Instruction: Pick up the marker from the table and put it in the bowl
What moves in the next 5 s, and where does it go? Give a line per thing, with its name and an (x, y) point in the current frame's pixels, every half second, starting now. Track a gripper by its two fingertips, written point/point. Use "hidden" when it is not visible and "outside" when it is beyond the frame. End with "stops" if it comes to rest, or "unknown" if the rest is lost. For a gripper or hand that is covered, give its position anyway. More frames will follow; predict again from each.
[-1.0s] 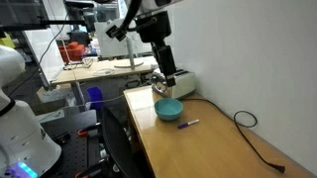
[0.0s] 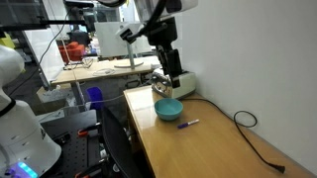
purple and white marker: (188, 124) (188, 124) (188, 124) (188, 124) (188, 124) (188, 124) (188, 124) (188, 124) (188, 124) (189, 123) (193, 118)
gripper: (177, 86)/(168, 74) (190, 86)/(178, 77) (196, 98)/(184, 88) (202, 104)/(190, 95) (202, 111)/(190, 102) (203, 118)/(192, 109) (205, 120)/(193, 111) (201, 124)/(191, 115) (197, 125)/(189, 117) (195, 123)/(193, 121) (198, 122)/(196, 120)

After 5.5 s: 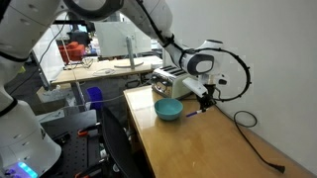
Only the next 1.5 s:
purple and white marker: (197, 112) (180, 101) (165, 100) (168, 109)
gripper: (204, 111)/(202, 110) (186, 100)/(185, 99) (173, 97)/(171, 96) (170, 98)/(167, 97)

